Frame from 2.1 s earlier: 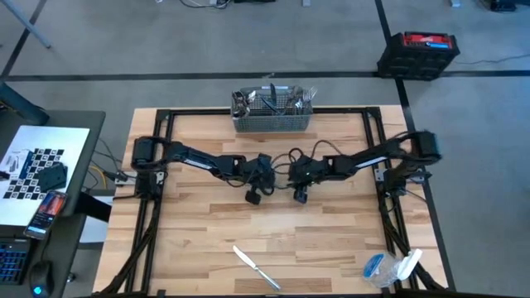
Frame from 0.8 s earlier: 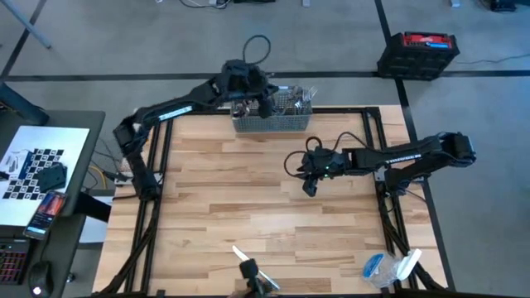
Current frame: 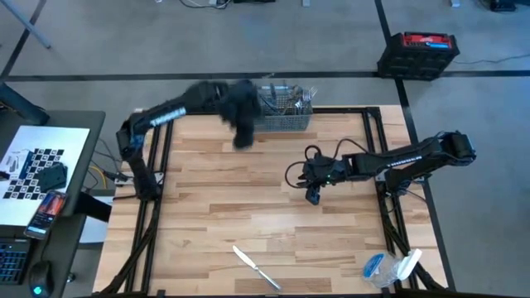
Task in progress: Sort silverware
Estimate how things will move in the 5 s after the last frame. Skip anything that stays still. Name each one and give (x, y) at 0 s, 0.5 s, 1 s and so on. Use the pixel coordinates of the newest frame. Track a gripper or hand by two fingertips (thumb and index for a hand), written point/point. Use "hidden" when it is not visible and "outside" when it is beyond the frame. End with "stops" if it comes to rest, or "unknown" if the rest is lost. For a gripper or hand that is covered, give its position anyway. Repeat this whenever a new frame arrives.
silver table knife: (256, 267) (256, 267) (256, 267) (262, 268) (289, 208) (291, 203) (291, 205) (291, 204) (291, 203) (291, 203) (294, 190)
robot's left gripper: (252, 133)/(253, 141) (244, 227)/(243, 235) (249, 263)/(249, 269) (256, 257)/(256, 257) (284, 206)/(284, 206) (274, 199)/(273, 203) (274, 195)/(273, 199) (277, 198)/(276, 202) (279, 195)/(278, 199) (284, 190)/(283, 193) (279, 190)/(279, 192)
robot's right gripper: (296, 184)/(298, 179) (282, 206)/(282, 200) (285, 219)/(284, 214) (287, 222)/(286, 216) (295, 204)/(295, 199) (291, 190)/(292, 186) (283, 199)/(284, 196) (282, 203)/(283, 200) (282, 204)/(283, 201) (283, 206)/(284, 203) (282, 194)/(282, 194)

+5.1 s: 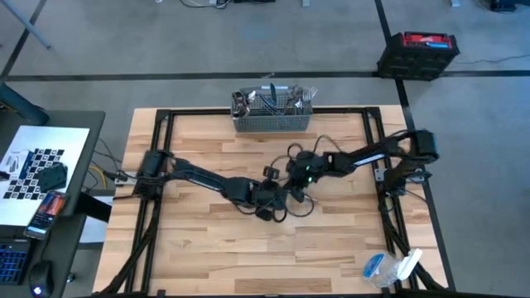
silver table knife: (295, 187) (291, 119) (283, 88) (274, 107) stops
robot's left gripper: (279, 188)/(278, 191) (250, 154)/(251, 157) (228, 151)/(229, 154) (226, 151)/(227, 154) (227, 153)/(227, 154) (229, 159)/(229, 160) (238, 177)/(238, 177) (220, 181)/(220, 181) (204, 182)/(204, 182) stops
robot's right gripper: (281, 186)/(281, 186) (291, 84)/(291, 84) (279, 77)/(279, 77) (290, 94)/(290, 90) (331, 159)/(331, 159) (338, 167)/(337, 167) (333, 169)/(333, 169) stops

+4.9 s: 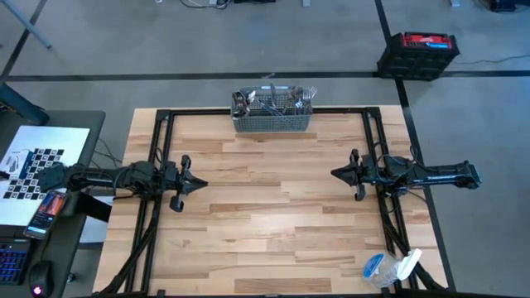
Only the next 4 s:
human hand: outside outside outside outside outside (8, 296)/(17, 285) (19, 292)/(30, 272) (22, 291)/(34, 268) (22, 291)/(35, 269)

